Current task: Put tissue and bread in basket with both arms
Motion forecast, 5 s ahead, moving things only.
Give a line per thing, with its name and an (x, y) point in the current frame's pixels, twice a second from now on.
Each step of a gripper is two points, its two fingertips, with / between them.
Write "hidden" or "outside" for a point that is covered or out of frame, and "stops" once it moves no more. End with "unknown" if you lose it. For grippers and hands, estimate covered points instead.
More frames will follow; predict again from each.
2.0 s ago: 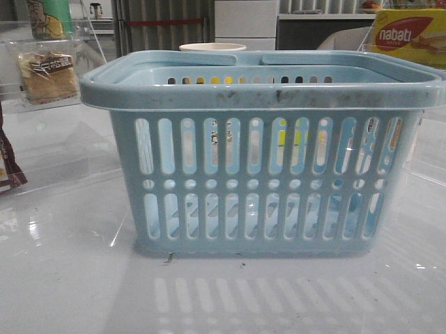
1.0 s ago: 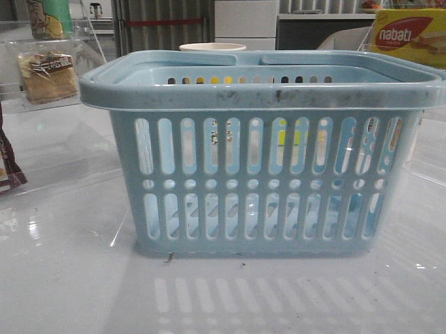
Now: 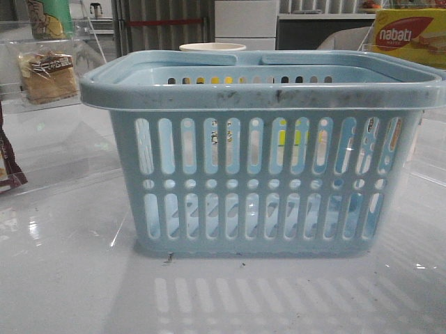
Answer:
black tissue pack: hidden hidden hidden hidden hidden hidden hidden hidden (278, 48) (343, 182) (345, 206)
right gripper: outside outside outside outside outside outside outside outside (268, 39)/(307, 44) (265, 23)/(320, 21) outside

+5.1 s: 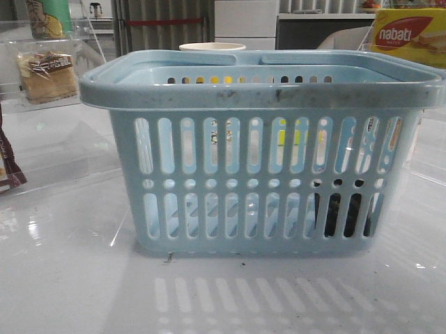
bread in clear wrapper: (47, 74) (47, 74) (47, 73) (47, 67) (64, 49) (143, 45) (223, 41) (235, 86) (211, 158) (208, 167) (208, 167)
left gripper: outside (0, 42)/(15, 38) (3, 51)/(51, 47) (13, 57)/(47, 55) (34, 35)/(51, 34) (114, 22)/(130, 22) (195, 10)/(210, 10) outside outside outside outside

